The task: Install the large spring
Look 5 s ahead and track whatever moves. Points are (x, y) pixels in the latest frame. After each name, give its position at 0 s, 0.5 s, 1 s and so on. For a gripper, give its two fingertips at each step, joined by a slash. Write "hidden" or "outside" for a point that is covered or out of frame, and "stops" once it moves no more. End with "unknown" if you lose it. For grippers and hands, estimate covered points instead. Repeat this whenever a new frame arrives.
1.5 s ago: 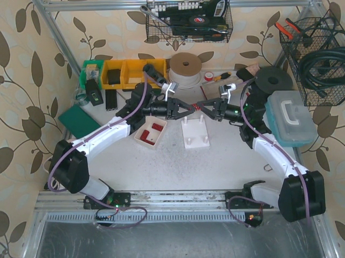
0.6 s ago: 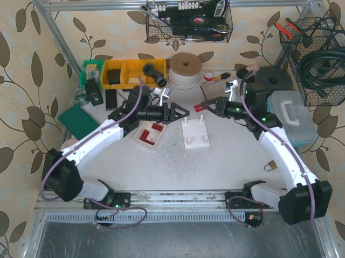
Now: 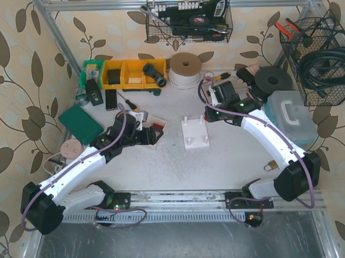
robot's left gripper: (151, 133)/(163, 133) (147, 133)/(159, 132) (142, 133)/(157, 132) (143, 134)/(157, 132) (143, 134)/(157, 132) (143, 133)/(157, 131) (143, 134)/(157, 132) (143, 134)/(157, 132) (144, 133)/(157, 131) (145, 136)/(159, 134) (141, 134)/(155, 130)
robot's right gripper: (207, 114)/(212, 113) (203, 113)/(208, 112) (200, 113)/(205, 111) (200, 112)/(204, 110) (200, 112)/(204, 110) (200, 113)/(205, 112) (202, 118)/(207, 118) (201, 119)/(209, 119) (201, 112)/(214, 113) (196, 133)/(208, 133) (195, 131)/(210, 131)

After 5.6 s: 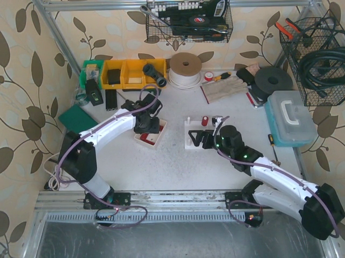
robot's left gripper: (145, 130)/(157, 130) (145, 129)/(156, 131) (146, 130)/(156, 132) (143, 132)/(151, 134) (144, 133)/(153, 135) (146, 134)/(155, 135) (148, 134)/(156, 135) (151, 127)/(159, 128) (149, 133)/(157, 133) (147, 136)/(155, 131) (147, 140)/(155, 132)

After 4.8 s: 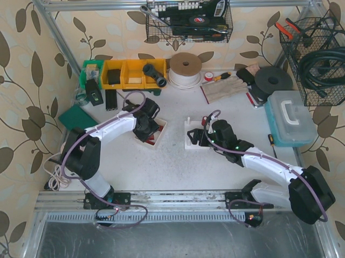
large red spring: (149, 137) (149, 137) (150, 136) (152, 135) (153, 135) (152, 130) (149, 130) (149, 130) (150, 128) (151, 126) (153, 127)
robot's left gripper: (147, 138)/(155, 131) (147, 140)/(154, 130) (148, 139)/(154, 131) (149, 138)/(153, 134) (151, 137)/(155, 133) (150, 129)/(154, 124) (146, 131)/(150, 127) (146, 131)/(150, 127) (148, 128)/(152, 124) stops
robot's right gripper: (188, 133)/(203, 134) (188, 132)/(202, 133) (188, 132)/(202, 134) (188, 132)/(202, 134) (188, 131)/(202, 132) (187, 130)/(201, 131) (184, 130)/(196, 132) (184, 130)/(196, 132) (184, 128)/(196, 130) (184, 125)/(195, 128) (174, 120)/(185, 122)

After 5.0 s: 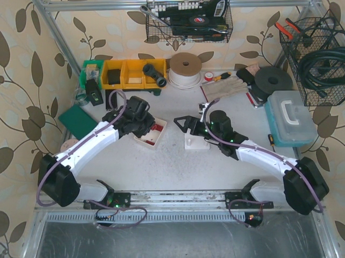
large red spring: (153, 127) (157, 127) (160, 125) (161, 125) (161, 125) (161, 126) (162, 125) (163, 125) (176, 119) (195, 120) (196, 117)
robot's left gripper: (150, 127)/(154, 122) (155, 127)/(158, 121) (159, 126)/(161, 121) (159, 125)/(161, 120) (159, 125)/(161, 119) (159, 125)/(161, 119) (159, 125)/(161, 119) (157, 127)/(163, 112) (146, 117)/(158, 105) (142, 117)/(156, 112) (146, 130)/(160, 129)
robot's right gripper: (175, 120)/(185, 122) (162, 127)/(172, 128) (161, 127)/(168, 128) (159, 125)/(167, 126) (157, 124)/(164, 125) (158, 123)/(162, 124) (158, 123)/(161, 124) (160, 126)/(164, 126) (177, 122)/(182, 122) (193, 123)/(199, 122) (200, 121)/(206, 119)

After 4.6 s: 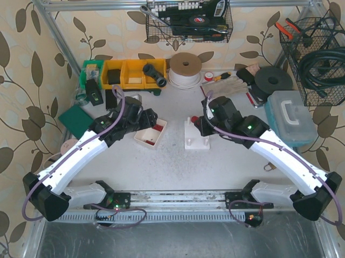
large red spring: (196, 120) (196, 117) (197, 114) (198, 112) (197, 111) hidden hidden hidden (191, 115) (190, 115) (189, 117)
robot's left gripper: (143, 120)/(157, 116) (145, 132)/(160, 132) (149, 125)/(164, 126) (151, 118)/(166, 119) (150, 119)/(165, 119) (148, 118)/(162, 117) stops
robot's right gripper: (196, 123)/(201, 122) (201, 121)/(207, 118) (201, 117)/(207, 115) (197, 114)/(203, 112) (198, 113)/(203, 111) (196, 111)/(201, 109) (192, 112)/(197, 110) (189, 115)/(194, 113) (190, 115)/(195, 113) (188, 116)/(193, 114) (188, 118)/(192, 116)

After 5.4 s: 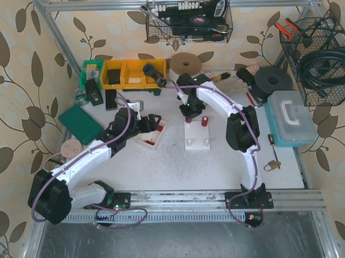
robot's left gripper: (147, 119)/(160, 117) (147, 120)/(160, 118) (147, 120)/(160, 118) (147, 120)/(160, 118) (147, 120)/(160, 118) (147, 119)/(160, 117) (147, 120)/(160, 117) (149, 121)/(162, 118) (143, 130)/(155, 122) (137, 135)/(148, 125) (138, 135)/(152, 124)
robot's right gripper: (187, 120)/(192, 118) (187, 120)/(192, 118) (187, 121)/(191, 119) (187, 123)/(191, 121) (187, 123)/(191, 121) (183, 122)/(194, 117) (189, 109)/(202, 105) (190, 119)/(210, 117) (199, 121)/(221, 121) (191, 126)/(213, 124) (184, 129)/(204, 126)

